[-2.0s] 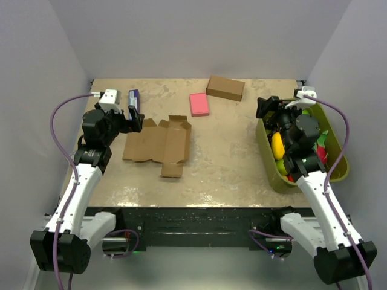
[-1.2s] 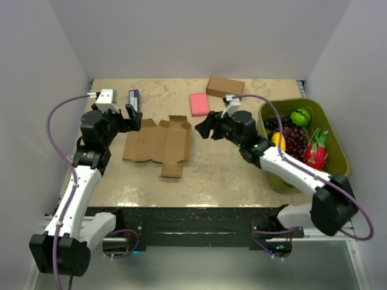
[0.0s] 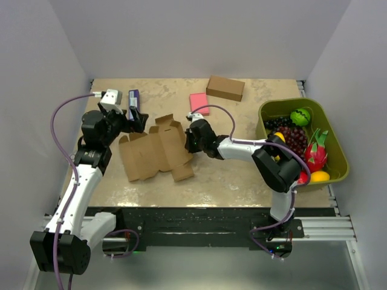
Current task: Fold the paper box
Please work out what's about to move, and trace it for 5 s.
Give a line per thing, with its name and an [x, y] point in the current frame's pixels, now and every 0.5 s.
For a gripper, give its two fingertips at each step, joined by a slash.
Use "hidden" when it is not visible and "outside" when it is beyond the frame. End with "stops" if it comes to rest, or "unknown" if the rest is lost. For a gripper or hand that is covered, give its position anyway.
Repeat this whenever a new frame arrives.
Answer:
unfolded brown cardboard box: [158, 150] [166, 150] [186, 153] [189, 149] [188, 151] [195, 149] [197, 150] [199, 151] [202, 154] [204, 156] [220, 164]
robot's left gripper: [127, 111]/[147, 114] [140, 109]/[157, 120] [138, 112]/[156, 127] [142, 113]/[158, 129] [152, 117]/[156, 121] [157, 121]/[157, 121] [159, 124]/[159, 124] [163, 125]/[163, 125] [166, 128]/[166, 128] [168, 129]/[168, 129] [164, 127]/[173, 136]
robot's right gripper: [186, 146]/[186, 146] [186, 130]/[186, 130] [200, 132]/[200, 132] [203, 132]/[203, 131] [203, 133]/[203, 133] [213, 115]/[233, 102] [198, 125]/[213, 127] [201, 117]/[209, 128] [212, 117]/[214, 131] [216, 125]/[217, 129] [218, 140]/[218, 140]

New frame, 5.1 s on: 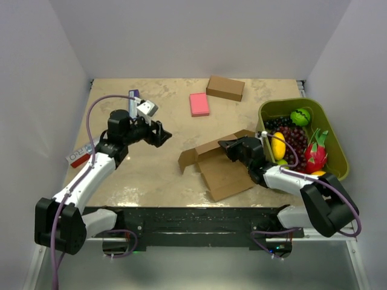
robot's left gripper: [160, 126]/[171, 134] [190, 165]/[197, 171] [196, 169]/[198, 170] [202, 165]/[203, 165] [210, 163]/[210, 164] [194, 170]/[195, 171] [203, 164]/[204, 164] [208, 163]/[209, 164] [203, 162]/[205, 163] [197, 164]/[199, 165] [196, 162]/[198, 163]

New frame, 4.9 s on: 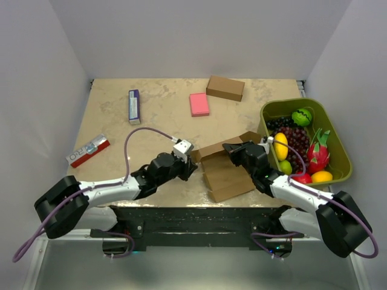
unfolded brown cardboard box: [227, 166] [229, 167] [229, 167] [229, 168] [229, 168] [231, 169] [233, 169] stops
robot's left gripper: [195, 164]/[197, 165] [203, 157]/[204, 158] [203, 155]/[207, 158] [179, 148]/[190, 156] [170, 151]/[183, 154] [187, 158]/[198, 165] [191, 161]/[200, 168] [190, 160]/[200, 168] [196, 164]/[203, 171] [197, 162]/[203, 168] [203, 164]/[209, 171]

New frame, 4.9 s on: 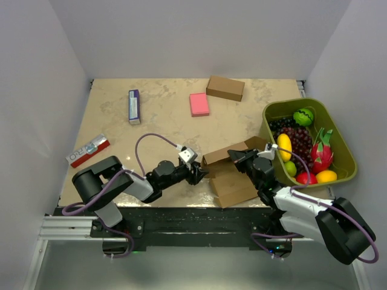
unfolded brown cardboard box: [234, 171] [234, 171] [235, 170] [232, 170] [229, 170] [219, 168] [211, 171] [210, 175] stops
robot's left gripper: [203, 164]/[209, 171] [203, 166]/[209, 172] [207, 164]/[214, 170] [207, 161]/[214, 164] [202, 159]/[207, 162] [190, 157]/[194, 160] [186, 164]/[189, 167] stops
robot's right gripper: [229, 151]/[229, 151] [229, 151]/[229, 151] [230, 150]/[230, 150] [231, 150]/[232, 150] [229, 151]/[229, 151] [225, 144]/[233, 152] [211, 145]/[227, 143] [216, 153]/[234, 146] [208, 159]/[224, 147] [204, 164]/[218, 149] [207, 158]/[214, 150]

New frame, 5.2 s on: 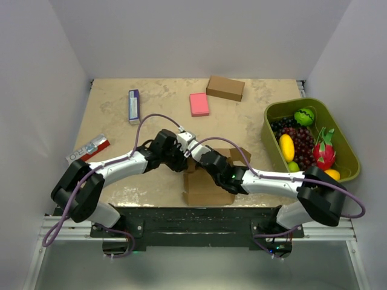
unfolded brown cardboard box: [212, 175] [211, 175] [209, 174] [208, 174] [207, 173] [204, 173] [204, 173] [203, 173] [201, 173] [199, 173] [197, 174]
robot's left gripper: [184, 164]/[187, 167] [184, 161]/[187, 164] [186, 157]/[191, 162] [181, 155]/[187, 160] [181, 155]/[189, 160] [177, 155]/[185, 159] [181, 155]/[187, 159] [182, 156]/[183, 157] [179, 153]/[181, 153] [180, 152]/[181, 153] [171, 159]/[179, 161]
robot's right gripper: [208, 155]/[212, 151] [209, 153]/[211, 150] [209, 152]/[210, 150] [208, 153]/[209, 151] [208, 154]/[209, 152] [206, 157]/[207, 156] [205, 158]/[206, 157] [205, 158]/[206, 157] [203, 157]/[204, 156] [201, 157]/[203, 156] [199, 159]/[200, 157]

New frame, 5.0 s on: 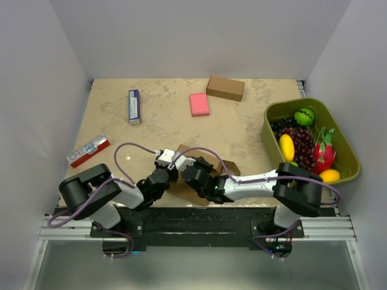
robot's left gripper: [171, 159]/[179, 162] [162, 153]/[174, 156] [169, 147]/[182, 151] [176, 143]/[188, 146] [179, 144]/[188, 147] [180, 149]/[185, 151] [174, 150]/[184, 153] [174, 143]/[186, 146] [178, 146]/[187, 149] [179, 147]/[187, 149] [177, 151]/[184, 152]
robot's right gripper: [199, 159]/[200, 157] [198, 166]/[205, 156] [196, 167]/[210, 153] [205, 160]/[218, 155] [209, 157]/[218, 155] [210, 161]/[217, 159] [205, 160]/[221, 157] [212, 158]/[227, 160] [216, 160]/[228, 165] [212, 155]/[220, 160] [211, 152]/[215, 155]

